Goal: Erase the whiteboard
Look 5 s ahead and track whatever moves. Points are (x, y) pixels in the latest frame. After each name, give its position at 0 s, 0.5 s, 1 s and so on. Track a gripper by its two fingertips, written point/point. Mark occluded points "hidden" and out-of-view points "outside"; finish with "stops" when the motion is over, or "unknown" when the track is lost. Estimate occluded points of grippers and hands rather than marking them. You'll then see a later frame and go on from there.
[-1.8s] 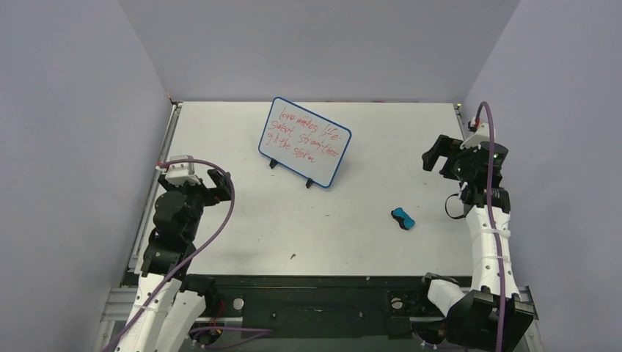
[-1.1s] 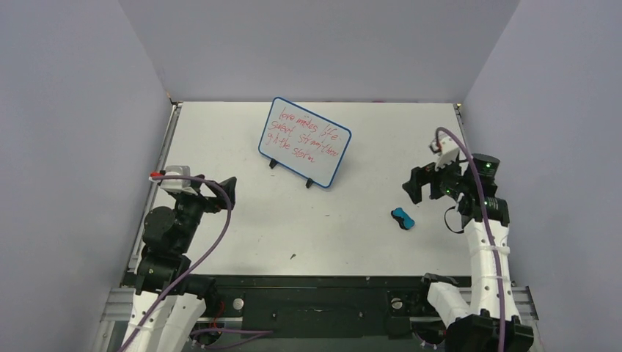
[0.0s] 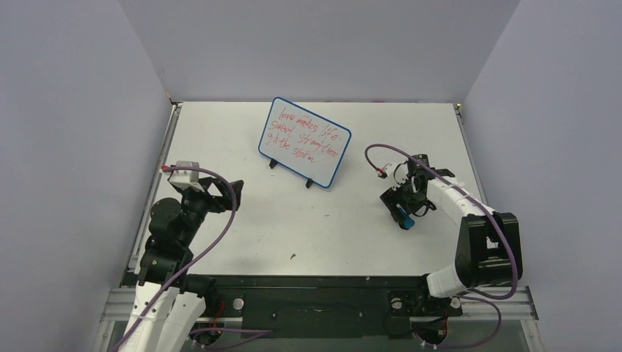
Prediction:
blue and black eraser: (402, 219) (402, 219) (390, 220) (320, 214) (292, 214) (294, 217) (294, 218) (294, 218) (294, 218) (294, 218) (302, 219)
robot's left gripper: (213, 177)/(242, 180) (213, 177)/(242, 181) (213, 177)/(242, 181) (181, 181)/(214, 176) (174, 185)/(207, 177) (173, 185)/(206, 177) (167, 183)/(200, 174) (196, 175)/(227, 176) (262, 182)/(286, 196) (283, 182)/(300, 204) (293, 208)/(299, 232)
robot's right gripper: (396, 219)/(411, 206) (398, 220)/(407, 212) (386, 222)/(389, 217) (306, 213)/(305, 207) (293, 218)/(292, 212) (295, 227)/(294, 209) (311, 217)/(309, 194) (344, 213)/(345, 190) (371, 206)/(383, 183) (375, 199)/(390, 177) (376, 199)/(390, 178)

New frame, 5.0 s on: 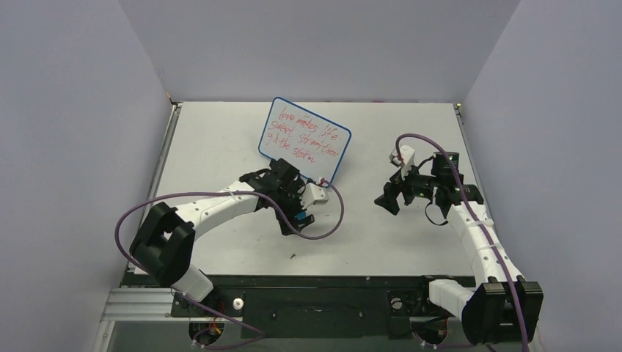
blue and black eraser: (302, 219) (295, 218) (295, 219) (296, 218) (296, 215) (296, 213) (296, 213) (292, 201) (274, 174) (260, 175) (249, 176)
robot's left gripper: (293, 209)/(299, 232) (283, 207)/(286, 229) (292, 206)/(293, 228) (292, 208)/(293, 227) (295, 209)/(295, 221) (295, 214)/(296, 216) (295, 213)/(296, 217) (295, 211)/(296, 215) (271, 177)/(274, 180) (260, 178)/(264, 180) (245, 178)/(250, 179)
robot's right gripper: (376, 199)/(390, 178) (377, 202)/(390, 180) (377, 206)/(389, 183) (378, 209)/(389, 185) (379, 210)/(389, 186) (379, 210)/(389, 186) (379, 210)/(388, 187) (378, 211)/(388, 187) (381, 206)/(393, 184) (377, 180)/(397, 161) (346, 166)/(365, 154)

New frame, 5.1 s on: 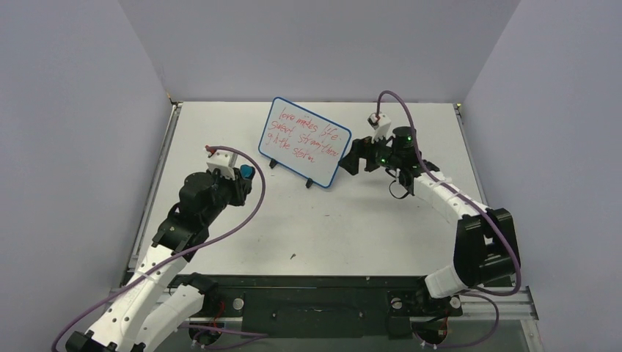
blue and black eraser: (246, 176) (246, 176) (246, 176) (246, 176) (246, 176) (246, 175) (245, 173) (251, 179) (263, 189) (277, 197) (286, 181)
blue-framed whiteboard: (305, 142) (305, 142) (305, 142) (305, 142) (307, 136) (312, 126) (319, 116) (322, 139) (327, 177) (335, 186) (338, 191)
robot's left gripper: (245, 179)/(249, 180) (244, 178)/(248, 179) (244, 179)/(249, 180) (244, 179)/(249, 180) (244, 179)/(249, 180) (244, 178)/(248, 179) (244, 176)/(249, 177) (245, 176)/(250, 177) (263, 189)/(267, 190) (279, 200)/(282, 200) (286, 181)/(290, 181)
robot's right gripper: (340, 162)/(359, 153) (333, 161)/(346, 160) (325, 161)/(331, 161) (322, 164)/(325, 164) (323, 160)/(323, 160) (329, 143)/(330, 142) (338, 136)/(338, 136) (346, 161)/(347, 161) (356, 191)/(357, 191) (365, 199)/(366, 198) (370, 204)/(371, 203)

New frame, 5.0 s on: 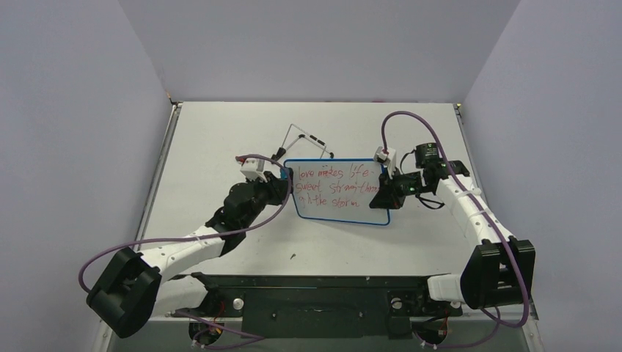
blue and black eraser: (287, 180) (290, 174) (294, 171) (298, 176) (292, 172) (299, 176) (295, 173) (295, 183) (288, 167) (293, 178) (294, 182)
robot's left gripper: (287, 180)/(290, 180) (289, 175)/(293, 176) (294, 167)/(298, 168) (298, 174)/(302, 176) (285, 172)/(290, 173) (298, 178)/(302, 179) (288, 169)/(293, 170) (296, 188)/(299, 189) (286, 170)/(290, 170) (295, 181)/(299, 182) (287, 181)/(291, 182)

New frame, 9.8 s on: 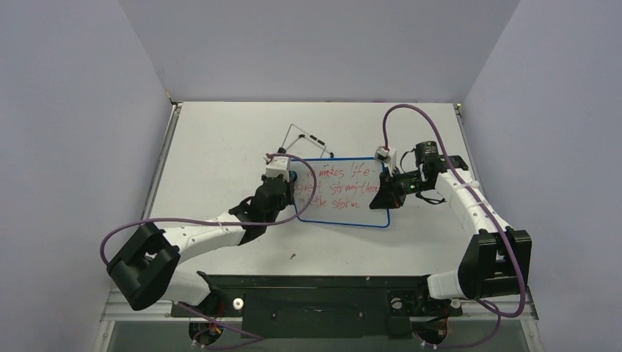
blue and black eraser: (292, 181) (296, 178) (301, 176) (303, 175) (304, 177) (305, 178) (305, 177) (305, 176) (304, 178) (302, 180) (302, 185)
robot's left gripper: (287, 182)/(291, 183) (283, 185)/(288, 185) (296, 185)/(300, 186) (300, 175)/(304, 177) (297, 184)/(302, 186) (302, 179)/(306, 181) (301, 185)/(305, 187) (303, 173)/(307, 174) (298, 184)/(302, 185) (297, 178)/(301, 180) (298, 186)/(302, 187)

